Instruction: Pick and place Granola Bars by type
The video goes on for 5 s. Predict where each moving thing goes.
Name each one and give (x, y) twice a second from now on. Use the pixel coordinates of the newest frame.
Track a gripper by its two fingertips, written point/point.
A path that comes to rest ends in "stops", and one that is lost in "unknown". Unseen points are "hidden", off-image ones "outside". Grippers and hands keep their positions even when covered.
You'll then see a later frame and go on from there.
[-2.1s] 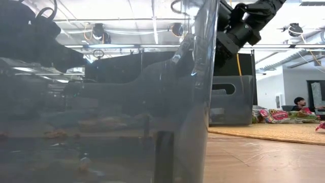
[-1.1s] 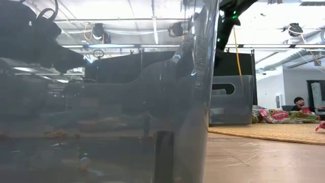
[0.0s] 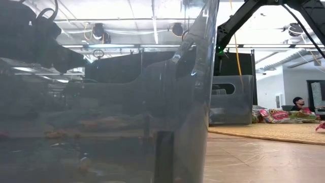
green granola bar: hidden hidden hidden hidden (182, 52) (178, 33) (180, 22) (184, 16) (190, 14) hidden hidden
robot's right gripper: (211, 107)/(210, 105) (211, 106)/(211, 105) (211, 105)/(211, 105) (209, 100)/(209, 100) (202, 70)/(202, 70) (204, 48)/(204, 48) (208, 41)/(208, 41) (202, 35)/(202, 35) (206, 6)/(206, 6) (214, 9)/(214, 9) (209, 16)/(209, 16)

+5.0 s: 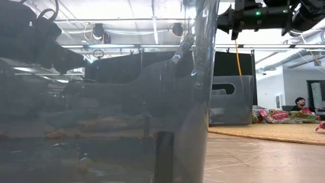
green granola bar: hidden hidden hidden hidden (218, 94) (219, 99) (219, 108) (219, 113) stops
robot's right gripper: (209, 16)/(209, 16) (210, 14)/(210, 14) (210, 15)/(210, 15) (216, 57)/(216, 57) (218, 78)/(218, 78) (222, 91)/(222, 91) (223, 90)/(222, 90) (231, 58)/(228, 61) outside/(319, 65) outside outside

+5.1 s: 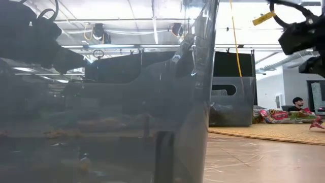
red, green and blue granola bar: (320, 124) (321, 122) (322, 120) (318, 107) (293, 52) (263, 8) (218, 17) (185, 21) (162, 29) (157, 35) (157, 37)
grey plastic bin with handle slot: (221, 102) (219, 102) (218, 102) (216, 102) stops
robot's left gripper: (89, 63)/(83, 58) (89, 63)/(83, 58) (89, 63)/(83, 58) (89, 63)/(83, 58) (89, 63)/(83, 58) (89, 63)/(83, 58) (91, 51)/(85, 44) (92, 39)/(89, 29) (114, 34)/(113, 26) (139, 17)/(136, 10) (155, 18)/(154, 11)
robot's right gripper: outside outside outside outside (288, 45)/(287, 45) outside outside (194, 14)/(194, 14) (167, 24)/(167, 24) (163, 32)/(163, 32) (163, 31)/(163, 31)

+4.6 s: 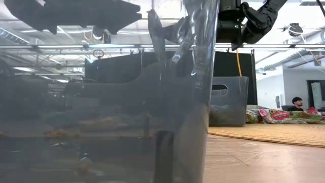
red, green and blue granola bar: (157, 37) (157, 37) (157, 37) (157, 37) (156, 37) (150, 38) (137, 39) (124, 38) (119, 38) (109, 34) hidden
robot's left gripper: (141, 16)/(139, 9) (156, 17)/(155, 10) (155, 25)/(157, 17) (156, 22)/(157, 16) (156, 18)/(156, 18) (153, 15)/(153, 14) (142, 18)/(142, 17) (124, 18)/(124, 18) (121, 19)/(121, 18) (115, 9)/(114, 9) outside
robot's right gripper: (164, 32)/(163, 32) (164, 31)/(163, 31) (164, 32)/(163, 32) (164, 32)/(163, 32) (164, 33)/(164, 33) (168, 36)/(167, 38) (206, 27)/(202, 33) (231, 34)/(229, 38) (241, 47)/(239, 50) (241, 49)/(239, 52) (241, 50)/(239, 53)

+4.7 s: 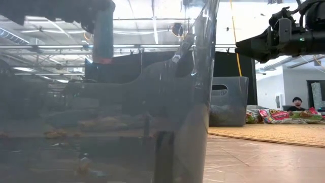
red, green and blue granola bar: (104, 32) hidden hidden hidden hidden hidden (124, 69) (96, 133) (89, 149) stops
robot's left gripper: (109, 5)/(108, 4) outside outside outside outside outside outside outside outside (140, 33)/(136, 27) (116, 47)/(114, 43)

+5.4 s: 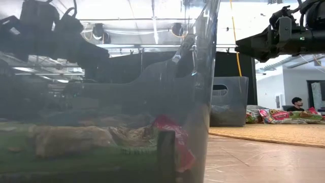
red, green and blue granola bar: (290, 117) (290, 117) (290, 117) (290, 117) (290, 117) (291, 117) (293, 116) (296, 115) (295, 112) (289, 104) (250, 60)
robot's left gripper: (109, 54)/(107, 51) (104, 66)/(102, 63) (103, 65)/(101, 62) (103, 65)/(101, 62) (104, 67)/(103, 65) stops
robot's right gripper: (241, 48)/(239, 52) (241, 41)/(239, 48) (241, 38)/(239, 44) (242, 58)/(241, 61) (284, 85)/(283, 87) (290, 101)/(287, 102) (293, 108)/(291, 109) (292, 107)/(291, 108) (295, 105)/(295, 105) (288, 98)/(288, 98) (251, 62)/(251, 62)

